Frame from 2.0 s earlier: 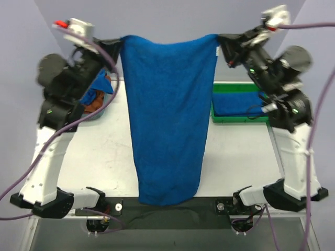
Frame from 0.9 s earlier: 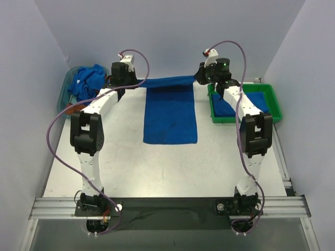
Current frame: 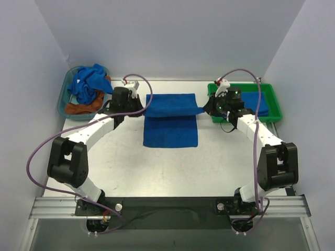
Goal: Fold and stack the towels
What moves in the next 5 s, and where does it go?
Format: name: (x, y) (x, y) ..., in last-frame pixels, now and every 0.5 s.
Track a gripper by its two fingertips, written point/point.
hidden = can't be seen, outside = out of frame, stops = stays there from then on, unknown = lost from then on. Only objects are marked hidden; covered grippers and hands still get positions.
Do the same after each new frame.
blue towel: (171, 121) (169, 123) (167, 128) (167, 129) (167, 134) (165, 132) (164, 131) (164, 132) (164, 133) (164, 135) (164, 137)
robot's left gripper: (144, 110)/(145, 110) (141, 135)/(142, 135) (140, 131)/(140, 131) (134, 128)/(135, 127) (139, 151)/(140, 151) (135, 142)/(135, 142) (132, 133)/(132, 133) (134, 142)/(134, 142) (136, 152)/(136, 152) (129, 157)/(140, 154) (136, 144)/(145, 142)
robot's right gripper: (204, 107)/(204, 107) (200, 135)/(200, 135) (200, 128)/(200, 128) (198, 125)/(198, 125) (199, 145)/(199, 145) (196, 139)/(196, 139) (194, 126)/(194, 126) (198, 130)/(198, 130) (198, 141)/(198, 141) (196, 143)/(201, 143) (189, 134)/(193, 134)

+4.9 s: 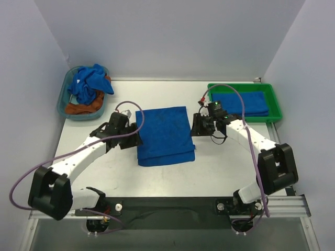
blue towel: (164, 136) (164, 137) (164, 138) (164, 138) (164, 138) (164, 140) (165, 141) (165, 142) (165, 142) (165, 142) (166, 149)
robot's left gripper: (134, 145)/(143, 143) (144, 151)/(150, 151) (142, 161)/(148, 161) (141, 162)/(148, 163) (141, 144)/(148, 144) stops
robot's right gripper: (190, 134)/(195, 134) (184, 142)/(187, 141) (184, 153)/(188, 152) (186, 157)/(189, 155) (170, 146)/(174, 145) (169, 155)/(173, 153) (169, 166)/(173, 163) (173, 171)/(176, 168) (162, 166)/(167, 154) (163, 173)/(166, 161) (162, 182)/(163, 169)

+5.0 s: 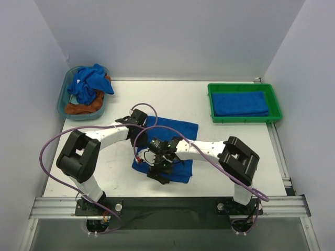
blue towel: (166, 150) (166, 151) (166, 151) (166, 151) (166, 151) (165, 151) (165, 151) (164, 153) (163, 154) (161, 154) (164, 144)
robot's left gripper: (141, 146)/(148, 145) (142, 146)/(148, 144) (140, 145)/(147, 144) (141, 154)/(148, 153) (135, 167)/(141, 167) (129, 173)/(136, 172) (135, 152)/(143, 151) (133, 165)/(139, 164) (130, 171)/(137, 169) (129, 173)/(137, 172) (134, 166)/(142, 163)
robot's right gripper: (161, 183)/(162, 170) (154, 192)/(152, 179) (165, 181)/(166, 172) (175, 178)/(176, 176) (174, 185)/(175, 183) (174, 191)/(174, 189) (175, 194)/(176, 192) (175, 194)/(176, 192) (174, 184)/(175, 182) (178, 182)/(179, 180) (182, 161)/(183, 160)

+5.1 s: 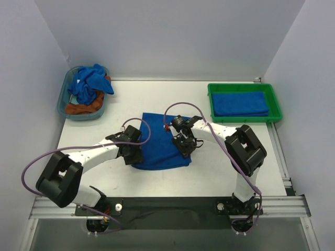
blue towel: (164, 142) (166, 140) (166, 141) (166, 143) (166, 145) (165, 148) (164, 153) stops
robot's left gripper: (135, 163)/(143, 161) (137, 165)/(145, 163) (135, 167)/(143, 165) (132, 166)/(140, 165) (137, 160)/(145, 158) (135, 171)/(142, 169) (137, 165)/(148, 161) (146, 122)/(152, 119) (142, 122)/(147, 119) (139, 123)/(144, 119) (131, 110)/(140, 107)
robot's right gripper: (183, 157)/(184, 156) (181, 161)/(182, 160) (180, 170)/(181, 169) (179, 175)/(181, 174) (183, 172)/(185, 171) (186, 175)/(188, 174) (181, 162)/(190, 157) (168, 117)/(180, 116) (170, 115)/(179, 117) (178, 116)/(186, 119) (181, 109)/(190, 108)

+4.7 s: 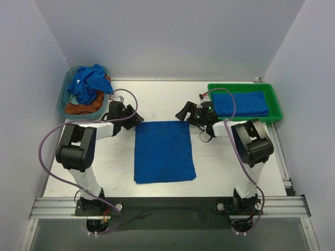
blue towel: (164, 153) (164, 153) (164, 153) (164, 153) (164, 153) (164, 153) (164, 153) (164, 152) (163, 151) (163, 148) (165, 142)
robot's left gripper: (137, 123)/(143, 118) (128, 113)/(137, 111) (128, 123)/(137, 123) (129, 124)/(138, 123) (130, 123)/(139, 123) (133, 122)/(140, 122) (135, 123)/(141, 123) (135, 122)/(139, 122) (137, 122)/(137, 122) (138, 117)/(138, 117) (137, 113)/(137, 113)
robot's right gripper: (178, 116)/(188, 118) (184, 111)/(191, 110) (185, 123)/(191, 122) (185, 122)/(190, 121) (185, 122)/(187, 121) (185, 122)/(185, 122) (185, 122)/(185, 122) (185, 122)/(186, 122) (186, 122)/(186, 122) (189, 118)/(189, 118) (192, 109)/(192, 109)

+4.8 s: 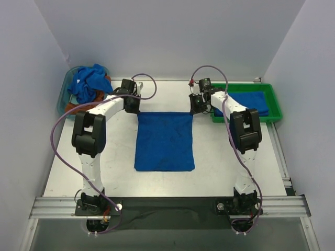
blue towel: (164, 142) (165, 142) (165, 143) (165, 149) (165, 151) (164, 153) (165, 153) (165, 154) stops
robot's left gripper: (138, 112)/(139, 112) (136, 111)/(136, 111) (137, 118)/(137, 118) (135, 134)/(135, 134) (137, 149)/(137, 149) (135, 161)/(135, 161) (136, 153)/(136, 153) (136, 166)/(138, 166) (136, 157)/(148, 155) (144, 168)/(153, 167) (142, 165)/(153, 164)
robot's right gripper: (191, 113)/(191, 113) (193, 111)/(193, 111) (190, 120)/(190, 120) (193, 133)/(193, 133) (192, 144)/(192, 144) (193, 155)/(193, 155) (193, 148)/(193, 148) (194, 157)/(195, 157) (185, 148)/(191, 146) (183, 163)/(186, 163) (174, 155)/(179, 155)

